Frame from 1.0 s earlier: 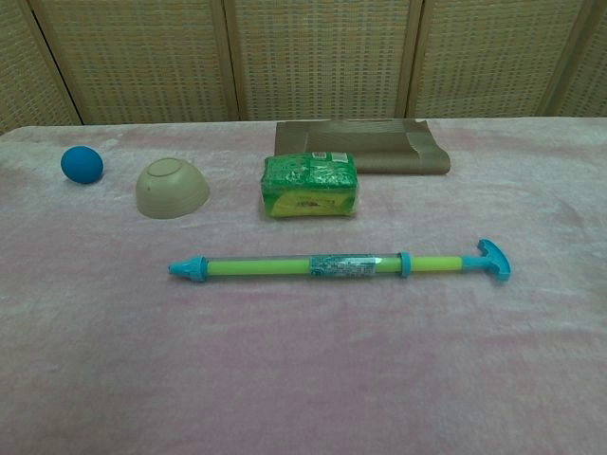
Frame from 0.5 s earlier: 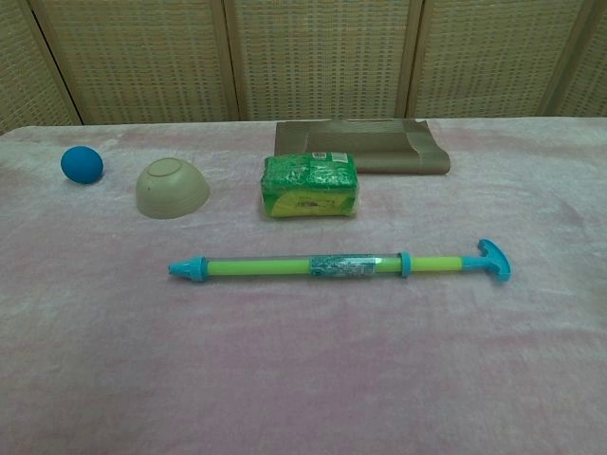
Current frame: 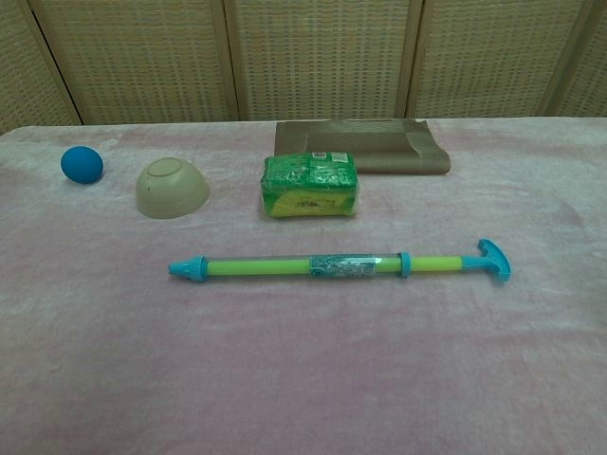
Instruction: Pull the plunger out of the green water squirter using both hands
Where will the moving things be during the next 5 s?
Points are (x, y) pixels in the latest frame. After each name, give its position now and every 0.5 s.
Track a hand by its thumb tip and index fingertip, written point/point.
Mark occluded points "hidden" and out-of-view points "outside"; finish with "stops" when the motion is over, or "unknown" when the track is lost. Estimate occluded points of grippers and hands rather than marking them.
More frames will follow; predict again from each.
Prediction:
green and blue water squirter: (340, 265) (340, 265) (340, 265) (340, 265) (338, 269) (329, 278) (322, 243) (331, 217) (340, 209) (329, 202) (322, 197)
left robot hand: outside outside outside outside outside outside outside outside (8, 261)/(27, 202) (82, 250)/(99, 198) (131, 238)/(145, 191)
right robot hand: outside (584, 309)/(540, 228) (499, 283)/(476, 234) (469, 274)/(454, 240) (472, 277)/(462, 254) (473, 267)/(470, 253) (481, 220)/(479, 206) (489, 191)/(487, 176) (489, 184)/(487, 168) (483, 178)/(480, 161) (480, 174)/(477, 157)

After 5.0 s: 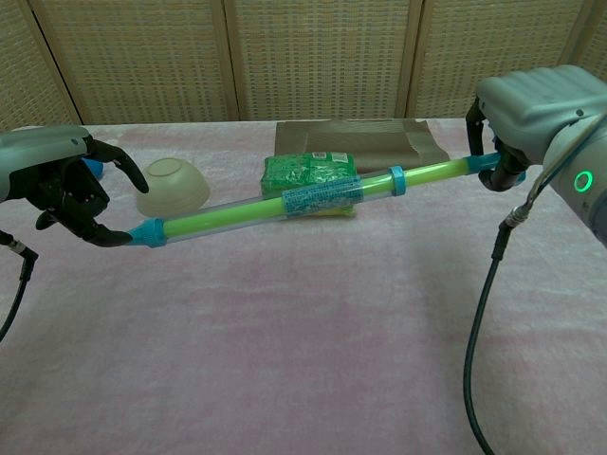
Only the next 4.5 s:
green and blue water squirter: (322, 197) (312, 199) (307, 197) (307, 192) (298, 188) (287, 187) (296, 178) (309, 199) (342, 308) (348, 331)
left robot hand: (131, 238)/(145, 191) (153, 235)/(166, 206) (157, 231)/(168, 211) (136, 230)/(149, 212) (73, 217)/(89, 198) (27, 216)/(46, 197) (25, 211)/(44, 192) (23, 219)/(46, 188) (8, 255)/(47, 165) outside
right robot hand: (480, 174)/(477, 157) (470, 178)/(468, 159) (472, 177)/(469, 158) (493, 174)/(491, 156) (533, 181)/(534, 162) (562, 177)/(563, 158) (583, 163)/(584, 143) (596, 169)/(597, 143) (605, 194)/(600, 143) (605, 171)/(594, 114)

